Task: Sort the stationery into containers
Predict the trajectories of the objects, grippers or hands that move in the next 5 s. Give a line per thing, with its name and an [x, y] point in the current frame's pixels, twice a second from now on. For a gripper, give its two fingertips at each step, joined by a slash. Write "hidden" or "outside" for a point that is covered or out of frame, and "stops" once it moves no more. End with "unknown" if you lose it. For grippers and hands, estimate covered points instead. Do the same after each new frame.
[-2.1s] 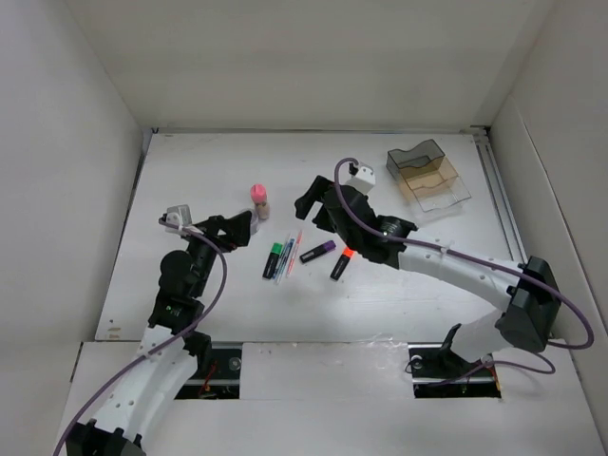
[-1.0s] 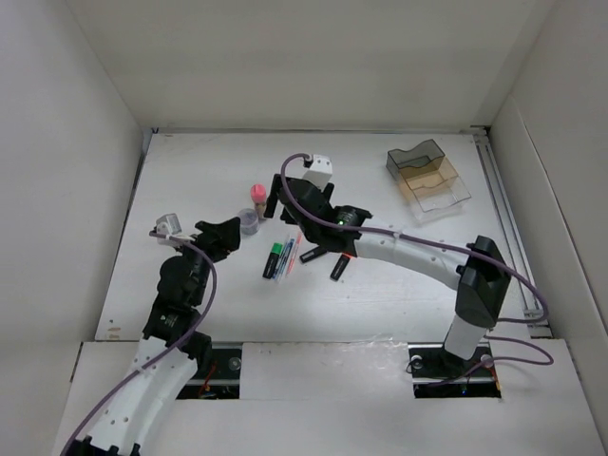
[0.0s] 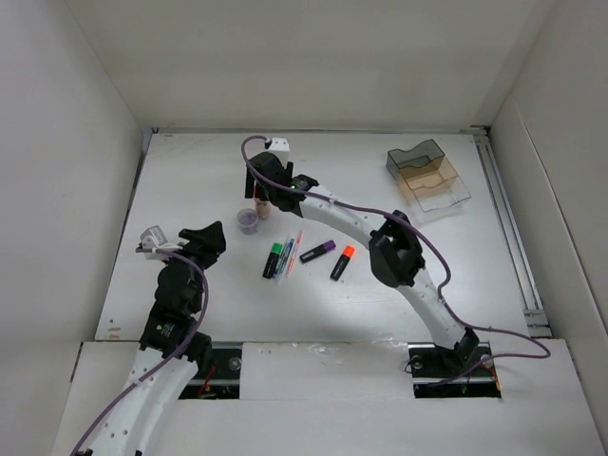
pink-capped clear tube: [260, 201] [315, 174] [379, 143] [419, 132] [424, 140] [428, 147] stops
robot's left gripper: [202, 234]/[217, 222] [203, 234]/[219, 222] [210, 231]/[226, 220] [213, 230]/[229, 221] [214, 230]/[231, 221] [216, 230]/[232, 221] [210, 231]/[226, 222] [194, 240]/[209, 226] [191, 241]/[205, 228] [193, 241]/[207, 227] [212, 233]/[229, 223]
robot's right gripper: [250, 188]/[273, 189] [262, 189]/[277, 190] [398, 107]/[409, 117] [429, 121]/[438, 131] [434, 127]/[444, 137] [427, 128]/[444, 144] [388, 112]/[388, 112] [258, 207]/[286, 207] [235, 224]/[264, 220] [243, 219]/[262, 218] [317, 156]/[336, 162]

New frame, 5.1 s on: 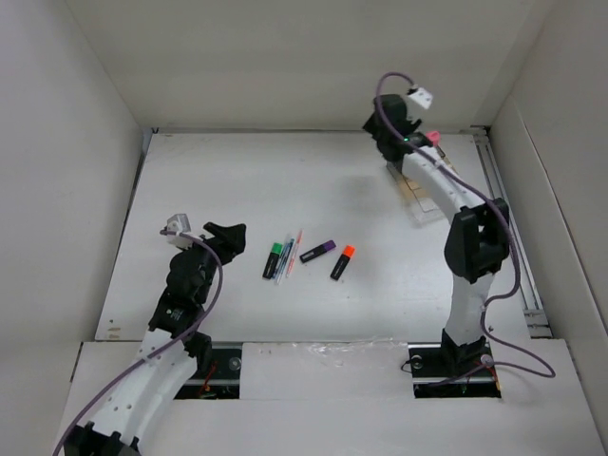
orange-capped black highlighter: [342, 263] [342, 263] [342, 263] [342, 263] [342, 263] [342, 263] [357, 236] [383, 193] [423, 171] [444, 181] [441, 194]
robot's left gripper: [222, 234]/[242, 224] [234, 232]/[255, 225] [235, 231]/[256, 225] [235, 230]/[255, 224] [241, 232]/[258, 226] stops
robot's right gripper: [371, 123]/[388, 135] [393, 137]/[408, 148] [400, 150]/[417, 165] [394, 133]/[408, 147] [355, 214]/[369, 222] [333, 258]/[352, 265] [341, 259]/[347, 262] [385, 187]/[390, 192] [426, 162]/[429, 168] [447, 176]/[450, 183] [442, 180]/[450, 201]

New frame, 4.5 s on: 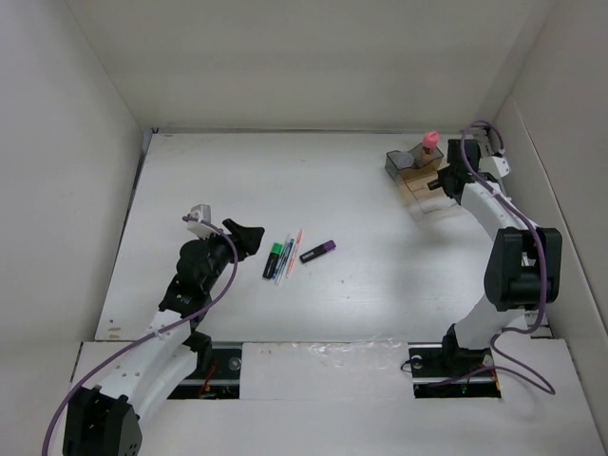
orange-capped black highlighter: [444, 180] [441, 194] [438, 207] stops
purple-capped black highlighter: [317, 252] [317, 252] [317, 252] [324, 251] [332, 251] [340, 250] [344, 247] [389, 213] [439, 199] stops
robot's right gripper: [446, 176]/[449, 183] [442, 180]/[450, 201] [374, 176]/[388, 193] [312, 247]/[332, 256] [324, 246]/[335, 251] [340, 245]/[349, 249] [345, 240]/[353, 244] [428, 174]/[431, 182] [447, 194]/[449, 201] [438, 181]/[444, 196] [315, 215]/[315, 215]

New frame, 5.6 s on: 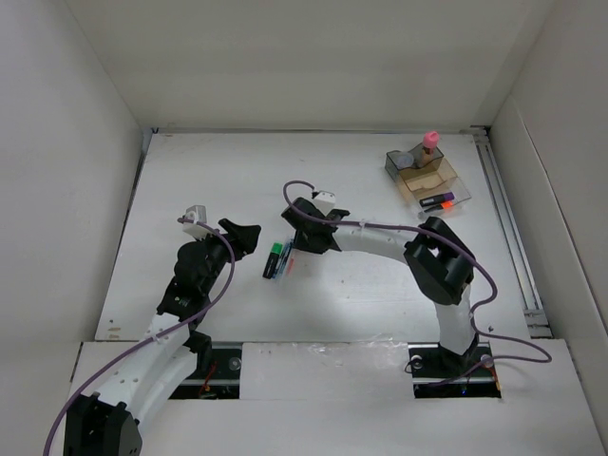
thin orange-red pen: [295, 253] [295, 253] [295, 253] [295, 253] [294, 253] [292, 252] [297, 248] [313, 238] [359, 199] [413, 172] [428, 174]
robot's right gripper: [299, 244]/[309, 246] [297, 248]/[305, 249] [298, 246]/[302, 247] [299, 247]/[304, 247] [302, 243]/[309, 244] [295, 246]/[303, 247] [293, 245]/[300, 246] [299, 245]/[299, 245] [347, 200]/[348, 200] [436, 164]/[437, 164] [436, 168]/[436, 168]

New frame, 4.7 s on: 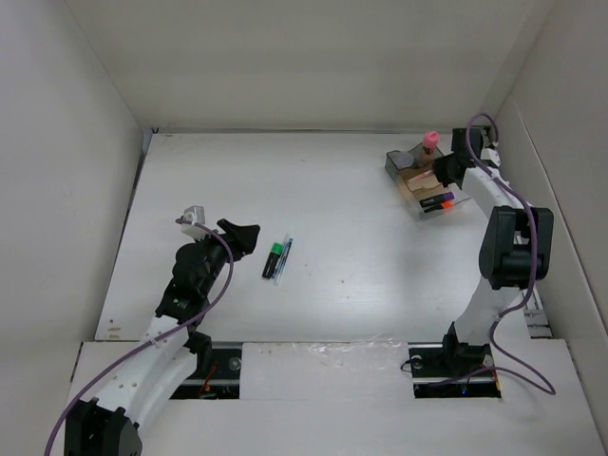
light blue pen: [284, 261] [284, 261] [284, 261] [284, 261] [284, 261] [284, 261] [289, 259] [327, 239] [417, 175] [425, 173] [424, 175]
robot's right gripper: [436, 170]/[436, 170] [434, 170]/[435, 172] [431, 160]/[434, 170] [313, 199]/[313, 199] [290, 241]/[301, 243] [285, 252]/[295, 253] [291, 251]/[294, 252] [330, 225]/[330, 225] [432, 164]/[432, 164] [432, 171]/[432, 172] [432, 162]/[435, 171]

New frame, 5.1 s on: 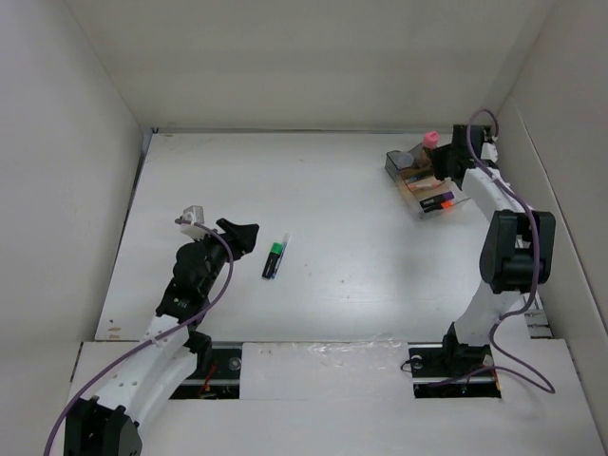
dark blue pen with clear cap: [281, 256] [281, 256] [281, 256] [281, 258] [283, 259] [300, 251] [387, 186] [427, 174] [426, 172] [426, 175] [426, 178]
robot's right gripper: [427, 155]/[430, 165] [300, 201]/[307, 206] [285, 224]/[294, 227] [287, 233]/[296, 235] [288, 238]/[294, 239] [301, 235]/[303, 235] [412, 167]/[413, 169] [443, 169]/[444, 170] [445, 160]/[446, 162] [444, 162]/[445, 167] [434, 153]/[437, 161]

